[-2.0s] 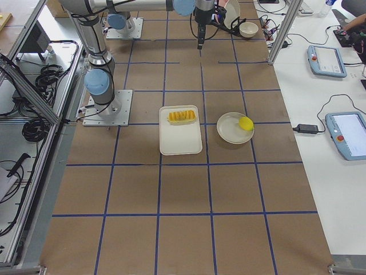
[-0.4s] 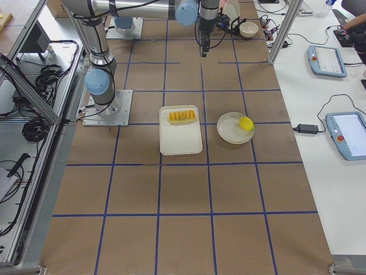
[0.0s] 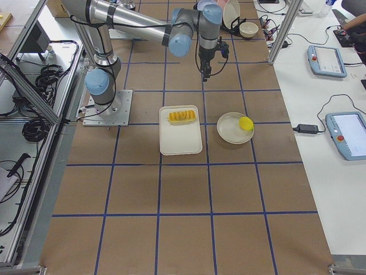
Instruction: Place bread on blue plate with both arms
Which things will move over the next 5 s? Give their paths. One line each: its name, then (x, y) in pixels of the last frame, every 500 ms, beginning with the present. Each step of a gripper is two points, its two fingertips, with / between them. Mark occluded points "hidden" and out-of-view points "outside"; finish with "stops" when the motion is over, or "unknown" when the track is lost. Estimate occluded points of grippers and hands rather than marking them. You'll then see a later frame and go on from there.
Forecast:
yellow ridged bread: (182, 116) (182, 116) (182, 116) (182, 116) (182, 116) (182, 117) (187, 106) (194, 89) (202, 64) (209, 43) (211, 38)
blue plate: (208, 9) (208, 9) (208, 9) (208, 9) (208, 9) (208, 3) (206, 1) (203, 1) (202, 13) (202, 28) (203, 40)
right gripper: (205, 81)/(205, 76) (190, 107)/(190, 102) (183, 119)/(183, 113) (180, 121)/(180, 115) (180, 123)/(180, 117) (180, 123)/(180, 117) (185, 111)/(185, 106) (191, 93)/(191, 88) (199, 67)/(199, 63) (206, 46)/(206, 41) (208, 40)/(208, 35)
left gripper: outside outside outside outside outside outside outside outside outside (205, 17)/(205, 14) (206, 29)/(206, 27)

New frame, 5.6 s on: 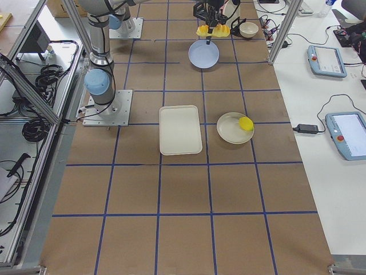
yellow ridged bread: (213, 31) (213, 32) (213, 33) (216, 37) (218, 40) (215, 45) (212, 51) (209, 56) (208, 58) stops
right gripper: (210, 33)/(210, 29) (210, 34)/(210, 30) (211, 36)/(211, 31) (213, 39)/(213, 35) (215, 42)/(215, 38) (212, 47)/(212, 44) (209, 52)/(209, 49) (206, 58)/(206, 54) (207, 55)/(207, 51) (211, 51)/(210, 46) (220, 44)/(219, 40)

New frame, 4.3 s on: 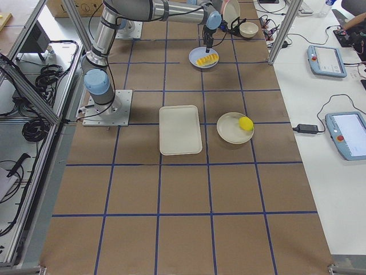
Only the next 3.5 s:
right gripper: (208, 53)/(207, 48) (217, 46)/(216, 42) (226, 40)/(226, 35) (235, 33)/(235, 29) (219, 42)/(219, 37) (201, 51)/(201, 47) (199, 50)/(199, 45) (197, 48)/(197, 44)

